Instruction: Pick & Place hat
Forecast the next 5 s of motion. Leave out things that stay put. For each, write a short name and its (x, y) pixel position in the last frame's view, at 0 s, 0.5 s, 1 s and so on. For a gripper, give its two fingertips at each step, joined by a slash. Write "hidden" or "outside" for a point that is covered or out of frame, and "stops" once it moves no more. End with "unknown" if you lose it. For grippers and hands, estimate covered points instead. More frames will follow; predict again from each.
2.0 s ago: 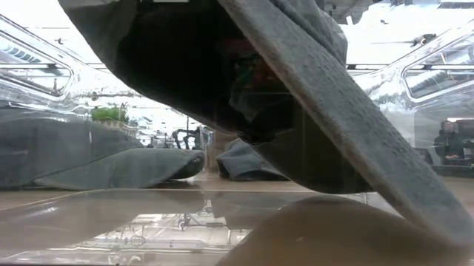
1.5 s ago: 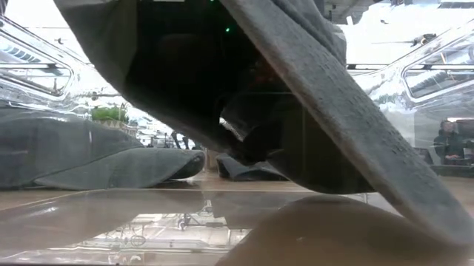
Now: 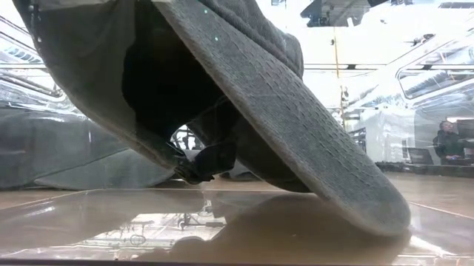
gray baseball cap: (200, 100) (204, 117) (201, 115) (201, 115) (185, 145) (211, 146) stops
clear plastic bin: (233, 122) (221, 121) (201, 123) stops
robot's left gripper: outside (197, 93)/(197, 93) (194, 36)/(194, 36) outside (231, 137)/(231, 137) (248, 81)/(248, 81) outside outside (200, 51)/(197, 44) (185, 66)/(183, 58) (185, 67)/(184, 59)
robot's right gripper: (301, 19)/(307, 25) (301, 18)/(307, 25) (302, 20)/(308, 26) (302, 22)/(308, 28) (302, 21)/(308, 27) (302, 21)/(308, 27) (320, 65)/(329, 71) (337, 132)/(349, 146) (321, 142)/(334, 160) (304, 149)/(316, 167) (300, 141)/(304, 150)

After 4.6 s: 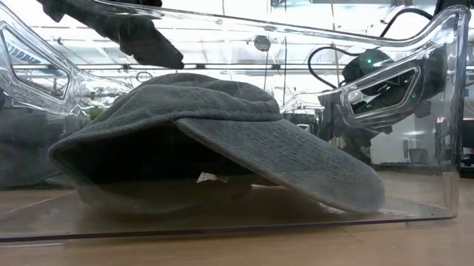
gray baseball cap: hidden hidden (238, 108) (249, 59) (247, 38) (246, 28) (246, 28) (241, 36) (233, 29) (221, 16) (228, 19)
robot's left gripper: (185, 66)/(183, 59) (185, 67)/(184, 59) (185, 67)/(184, 58) (189, 58)/(191, 45) (202, 40)/(205, 15) (211, 57)/(217, 36) (218, 6)/outside outside outside outside outside
robot's right gripper: (304, 150)/(315, 167) (301, 141)/(303, 148) (289, 98)/(289, 98) (295, 47)/(295, 47) (299, 36)/(299, 36) (300, 21)/(300, 21) (299, 25)/(299, 25) (294, 38)/(294, 38) (294, 38)/(293, 43) (297, 33)/(290, 57) (300, 24)/(294, 47)

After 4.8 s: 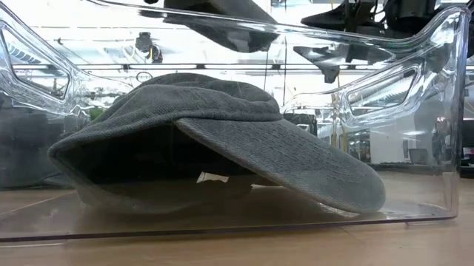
gray baseball cap: (224, 12) (234, 30) (268, 45) (285, 78) (287, 78) (259, 70) (253, 71) (244, 72) stops
robot's left gripper: outside outside outside (265, 11)/(266, 8) outside outside outside (189, 25)/outside (159, 5)/outside outside outside

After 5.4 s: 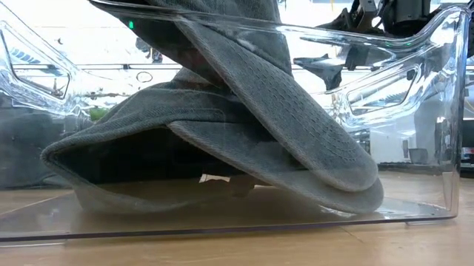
gray baseball cap: (206, 150) (202, 154) (197, 158) (194, 161) stops
gray baseball cap: (244, 72) (238, 78) (231, 84) (226, 89) stops
gray baseball cap: (74, 151) (74, 151) (74, 151) (74, 151) (74, 151) (74, 151) (96, 151) (133, 151) (156, 143) (169, 128) (179, 104)
robot's left gripper: outside (278, 48)/(278, 48) (244, 81)/(244, 80) outside (37, 85)/(59, 66) outside/(31, 103) (15, 160)/(51, 136) (81, 148)/(99, 120) (96, 168)/(117, 147) (144, 142)/(158, 116) (164, 119)/(169, 104)
robot's right gripper: (300, 38)/(294, 60) (300, 37)/(294, 60) (300, 38)/(294, 61) (300, 40)/(294, 62) (300, 38)/(295, 61) (305, 30)/(296, 55) (305, 29)/(296, 55) (305, 29)/(296, 55) (305, 30)/(296, 55) (305, 31)/(296, 56) (305, 34)/(296, 59)

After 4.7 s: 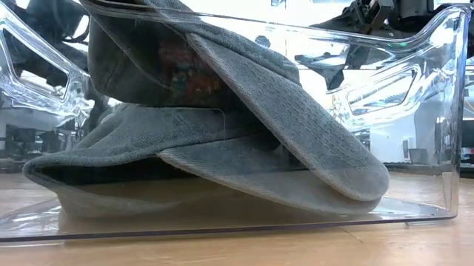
gray baseball cap: (226, 89) (226, 89) (226, 89) (226, 89) (226, 89) (226, 89) (226, 89) (226, 89) (226, 92) (226, 99) (226, 106)
gray baseball cap: (174, 122) (183, 92) (191, 61) (200, 31) (210, 29) (220, 27) (226, 26) hidden (273, 9) (278, 24) (284, 38)
robot's left gripper: (158, 125)/(170, 97) (173, 104)/(173, 103) (191, 50)/(191, 49) outside outside outside outside (169, 22)/outside (173, 30)/(179, 5) (172, 33)/(178, 9) (171, 34)/(178, 11)
robot's right gripper: (305, 34)/(296, 58) (305, 35)/(296, 60) (296, 63)/(294, 87) (285, 54)/(279, 83) (282, 22)/(270, 56) (276, 33)/(275, 35) (282, 27)/(282, 27) outside outside (334, 3)/(334, 3) (357, 35)/(357, 37)

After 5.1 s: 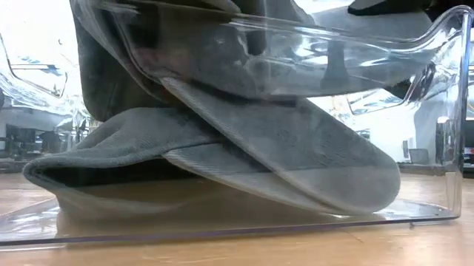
gray baseball cap: (195, 163) (195, 163) (195, 163) (195, 163) (195, 163) (197, 163) (206, 162) (200, 161) (191, 160) (184, 160) (184, 160)
gray baseball cap: (226, 108) (226, 106) (226, 104) (226, 103) (226, 103) (227, 103) (232, 100) (227, 98) (219, 97) (213, 96) (213, 96)
gray baseball cap: (285, 41) (273, 28) (273, 27) (272, 29) (271, 33) (271, 38) (273, 53) (272, 61) (269, 67) (267, 72) (267, 72)
robot's left gripper: (171, 34)/(178, 11) (171, 34)/(178, 12) (171, 34)/(178, 12) (171, 34)/(178, 12) (171, 34)/(178, 12) (171, 35)/(178, 12) (170, 39)/(176, 17) (168, 41)/(176, 20) (168, 41)/(176, 20) (168, 34)/(173, 12) (151, 32)/(146, 11)
robot's right gripper: (353, 32)/(352, 36) outside/(333, 39) outside/(341, 31) outside/(342, 25) outside (325, 63)/(325, 63) (320, 87)/(320, 87) (317, 60)/(317, 60) (308, 82)/(308, 82) outside (364, 27)/(364, 27)

